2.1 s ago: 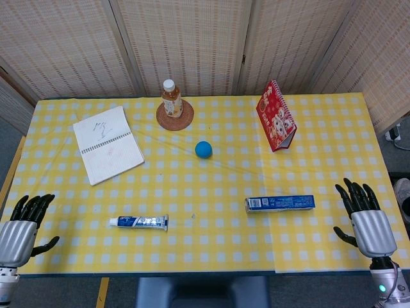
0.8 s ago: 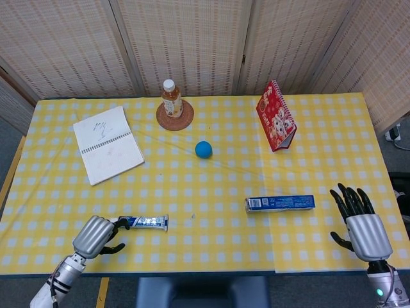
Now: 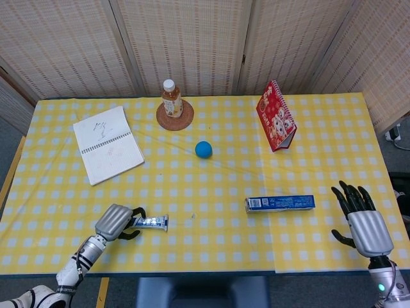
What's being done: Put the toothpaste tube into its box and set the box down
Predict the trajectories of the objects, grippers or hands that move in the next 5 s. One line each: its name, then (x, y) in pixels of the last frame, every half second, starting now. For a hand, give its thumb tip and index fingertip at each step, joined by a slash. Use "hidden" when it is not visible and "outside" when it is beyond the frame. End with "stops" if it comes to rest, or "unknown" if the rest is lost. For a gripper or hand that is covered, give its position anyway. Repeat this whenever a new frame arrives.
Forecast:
blue and white toothpaste tube: (140, 222) (140, 222) (140, 221) (141, 221) (159, 217) (154, 215) (150, 212) (146, 208) (142, 206) (141, 203) (144, 190)
blue toothpaste box: (280, 203) (280, 203) (280, 203) (280, 203) (280, 203) (280, 203) (280, 203) (280, 203) (278, 204) (271, 203) (255, 200)
left robot hand: (140, 232)/(145, 218) (147, 231)/(152, 216) (147, 228)/(152, 213) (149, 226)/(152, 215) (153, 222)/(153, 208) (151, 223)/(150, 203) (149, 220)/(146, 199) (145, 217)/(140, 196) (140, 214)/(136, 192) (139, 211)/(135, 191) (143, 199)/(138, 176)
right robot hand: (332, 230)/(332, 187) (334, 229)/(334, 186) (335, 229)/(336, 186) (334, 229)/(335, 186) (329, 230)/(327, 187) (315, 220)/(309, 178) (303, 213)/(293, 174) (291, 215)/(283, 190) (283, 212)/(279, 196) (276, 212)/(273, 194) (259, 209)/(259, 191)

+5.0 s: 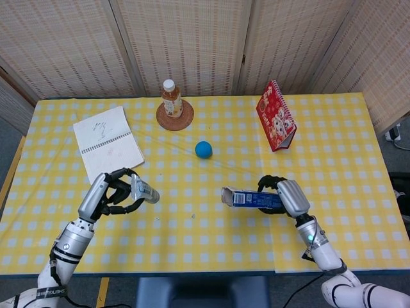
blue and white toothpaste tube: (144, 190) (150, 183) (161, 183) (174, 185) (179, 184) (186, 187) (184, 186) hidden hidden hidden hidden
blue toothpaste box: (255, 200) (230, 196) (212, 199) (203, 199) (201, 201) (199, 201) (198, 200) (197, 201) (204, 202) (215, 204) (243, 203)
left robot hand: (143, 199)/(138, 176) (149, 192)/(141, 165) (160, 192)/(152, 164) (174, 194)/(165, 167) (178, 193)/(171, 167) (184, 196)/(178, 171) (184, 194)/(176, 170) (187, 202)/(176, 156) (174, 205)/(165, 148) (148, 200)/(143, 150) (105, 220)/(109, 176)
right robot hand: (259, 209)/(259, 191) (233, 207)/(234, 189) (215, 210)/(213, 191) (206, 211)/(205, 190) (202, 212)/(202, 190) (199, 212)/(199, 189) (199, 212)/(199, 188) (200, 212)/(198, 189) (208, 213)/(204, 190) (220, 214)/(217, 189) (248, 213)/(246, 189)

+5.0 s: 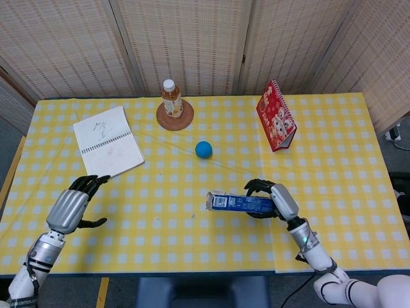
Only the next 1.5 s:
blue toothpaste box: (242, 203) (257, 203) stops
left robot hand: (106, 219)/(110, 176) (93, 228)/(98, 186) (91, 230)/(95, 187) (74, 234)/(72, 191)
right robot hand: (247, 213)/(245, 189) (262, 212)/(262, 192) (263, 213)/(262, 178) (292, 218)/(288, 179)

